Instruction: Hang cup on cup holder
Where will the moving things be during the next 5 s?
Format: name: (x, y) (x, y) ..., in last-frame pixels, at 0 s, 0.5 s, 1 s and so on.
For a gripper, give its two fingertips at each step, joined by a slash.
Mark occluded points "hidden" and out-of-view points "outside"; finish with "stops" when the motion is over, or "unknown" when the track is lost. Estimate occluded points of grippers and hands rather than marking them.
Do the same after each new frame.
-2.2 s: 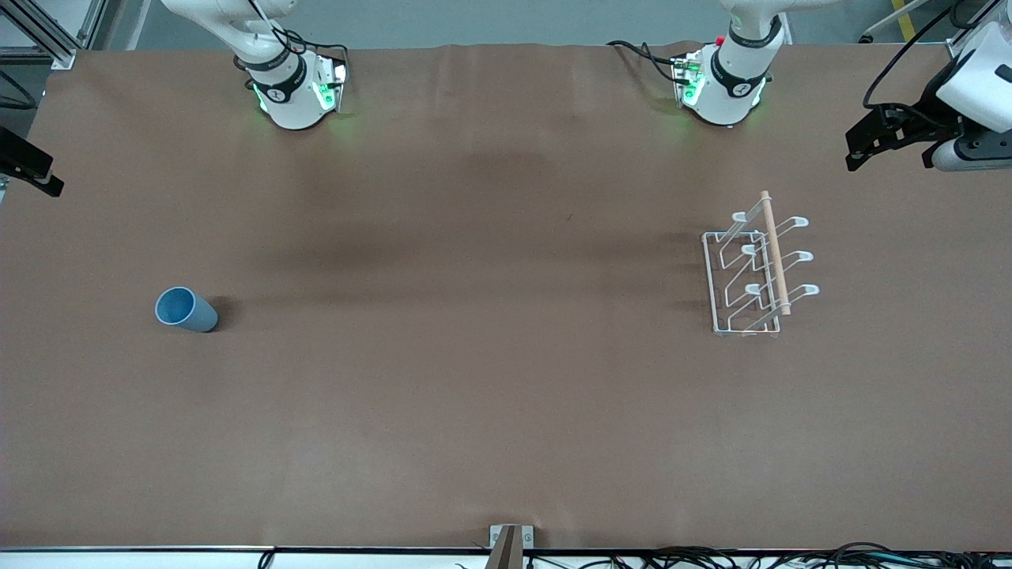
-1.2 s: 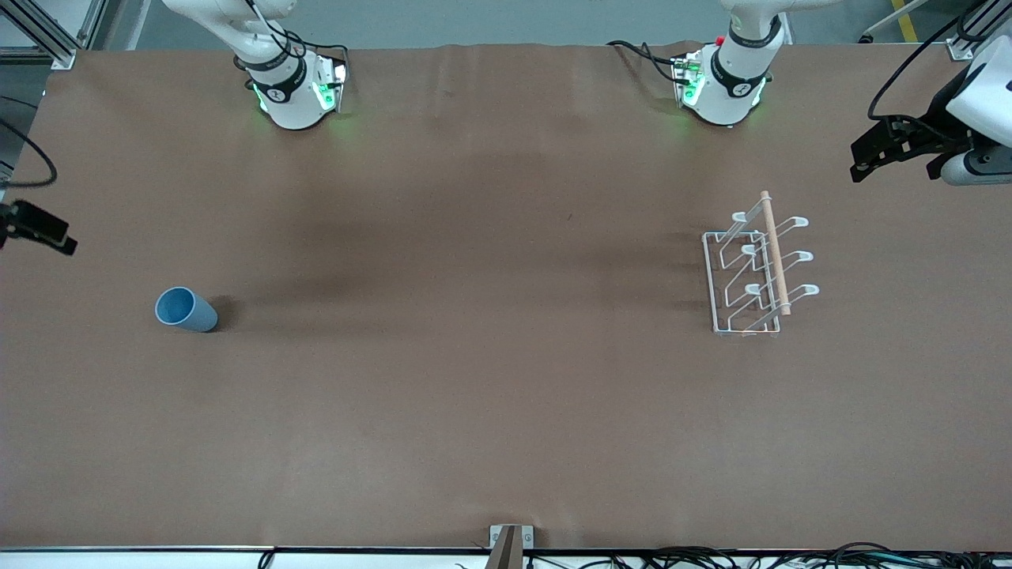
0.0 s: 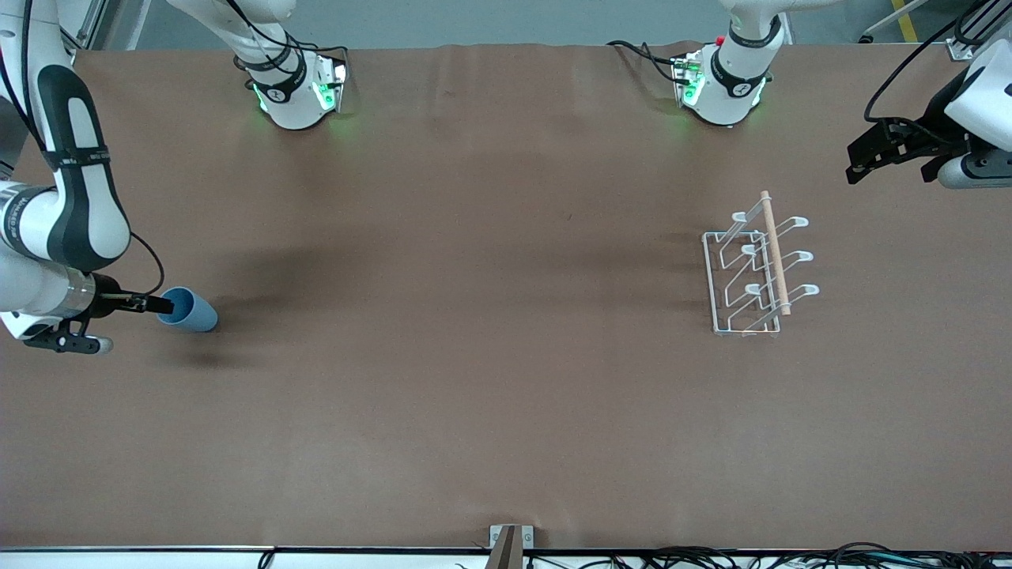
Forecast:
blue cup: (187, 310) (187, 310) (186, 310) (198, 305) (269, 271) (371, 213) (441, 167) (473, 143) (486, 134) (478, 134) (478, 136)
robot's left gripper: (851, 179)/(920, 177) (851, 180)/(919, 178) (850, 180)/(919, 178) (844, 180)/(911, 179) (794, 184)/(848, 192) (708, 152)/(755, 180) (641, 89)/(690, 138) (549, 44)/(595, 105) (527, 51)/(563, 115) (508, 78)/(539, 140) (491, 89)/(518, 150)
robot's right gripper: (126, 303)/(166, 308) (151, 306)/(178, 309) (167, 307)/(169, 307) (156, 309)/(158, 309) (250, 271)/(251, 271) (353, 222)/(355, 220) (426, 177)/(427, 176) (461, 150)/(462, 148) (470, 149)/(471, 147) (464, 152)/(464, 150) (463, 154)/(463, 152)

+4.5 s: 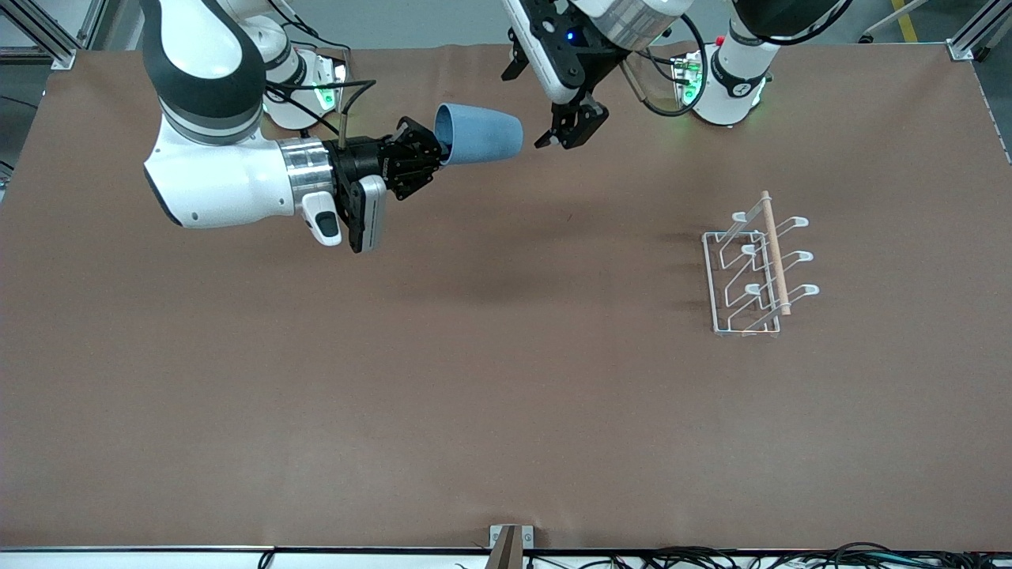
blue cup: (478, 134) (478, 137) (478, 138) (478, 139) (478, 139) (488, 147) (518, 165) (598, 205) (700, 238) (755, 259) (772, 266)
robot's left gripper: (507, 81)/(538, 142) (490, 90)/(517, 151) (485, 109)/(509, 167) (478, 104)/(499, 162) (474, 119)/(492, 173) (472, 126)/(487, 172) (497, 139)/(513, 184) (594, 185)/(613, 226) (700, 217)/(720, 258) (758, 238)/(773, 281) (796, 252)/(807, 295)
robot's right gripper: (464, 153)/(464, 150) (463, 154)/(463, 152) (464, 157)/(465, 154) (465, 156)/(465, 154) (465, 157)/(465, 155) (465, 160)/(465, 157) (460, 169)/(467, 144) (426, 201)/(439, 157) (309, 255)/(335, 224) (166, 265)/(211, 241) (82, 220)/(148, 206)

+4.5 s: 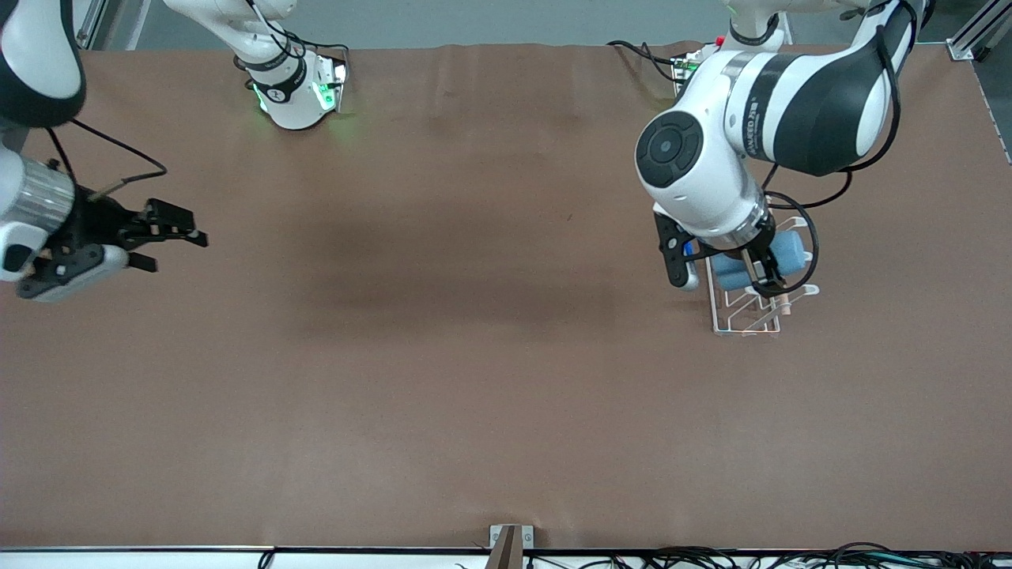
blue cup: (759, 261) (773, 266) (787, 272) (775, 271) (770, 272) (767, 277) (758, 284) (742, 293) (735, 298) stops
robot's left gripper: (763, 240)/(778, 282) (798, 254)/(808, 296) (798, 253)/(805, 296) (780, 252)/(789, 290) (782, 256)/(790, 293) (780, 262)/(787, 299) (774, 267)/(781, 303) (770, 268)/(781, 310) (773, 269)/(801, 309) (709, 278)/(752, 306) (704, 272)/(765, 294)
robot's right gripper: (158, 265)/(204, 241) (77, 216)/(144, 202) (43, 203)/(116, 191) (39, 186)/(110, 180) (60, 171)/(126, 172) (74, 162)/(137, 169) (65, 169)/(129, 177) (53, 173)/(118, 182) (38, 177)/(105, 183) (3, 182)/(72, 187) outside/(62, 187)

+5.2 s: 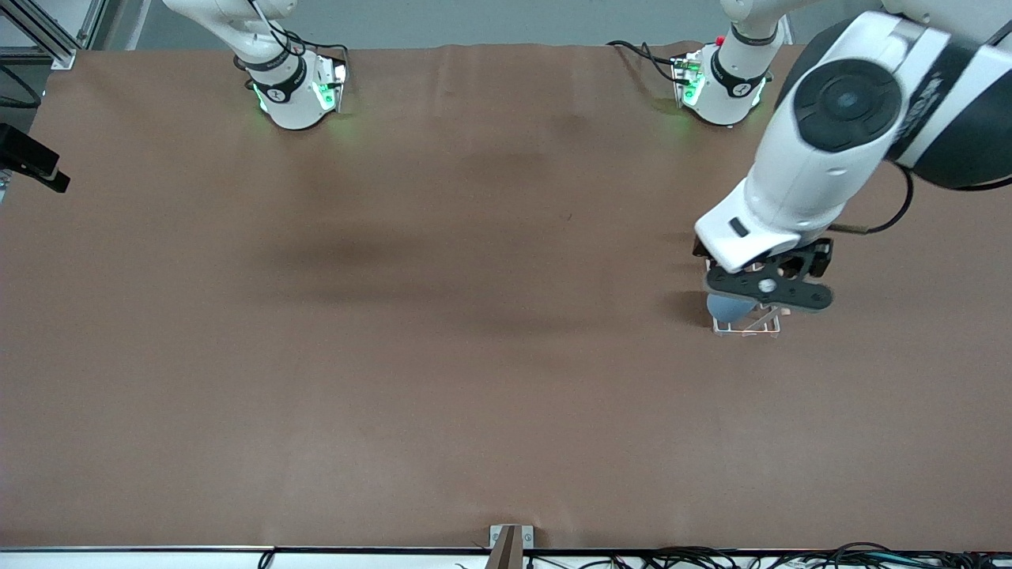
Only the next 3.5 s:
robot's left gripper: (716, 264)/(782, 276) (735, 251)/(805, 249) (725, 249)/(794, 247) (730, 240)/(796, 235) (796, 221)/(864, 213) (820, 175)/(892, 167) (823, 171)/(891, 165) (828, 175)/(896, 172)

